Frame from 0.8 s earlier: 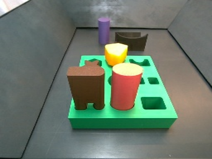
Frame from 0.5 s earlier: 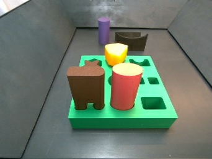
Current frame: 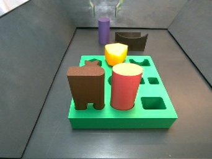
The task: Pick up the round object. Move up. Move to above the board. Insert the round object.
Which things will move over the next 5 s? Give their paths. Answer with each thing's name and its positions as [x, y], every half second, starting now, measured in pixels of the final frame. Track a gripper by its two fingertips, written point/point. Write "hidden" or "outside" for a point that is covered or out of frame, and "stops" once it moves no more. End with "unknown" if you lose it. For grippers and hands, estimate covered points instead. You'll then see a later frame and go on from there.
purple cylinder: [104, 31] [98, 31] [97, 31] [96, 31] [96, 27] [96, 17] [94, 6] [92, 0] [92, 0] hidden hidden
gripper: [116, 16]/[96, 16] [108, 29]/[90, 30] [102, 30]/[94, 30] [102, 31]/[93, 31] [102, 26]/[93, 26] [101, 17]/[92, 17] [100, 3]/[90, 3] outside outside outside outside

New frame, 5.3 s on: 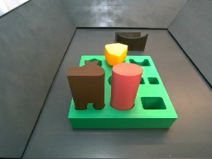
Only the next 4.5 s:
purple cylinder: hidden [105, 0] [108, 10] [115, 25] [122, 39] [122, 50] [122, 60] [122, 64] [119, 66] [122, 75]
gripper: outside outside [119, 5]/[99, 5] [126, 26]/[107, 26] [133, 42]/[116, 41] [131, 50]/[114, 49] [131, 62]/[116, 61] [128, 64]/[113, 63] [127, 66]/[112, 65] [129, 78]/[115, 76]

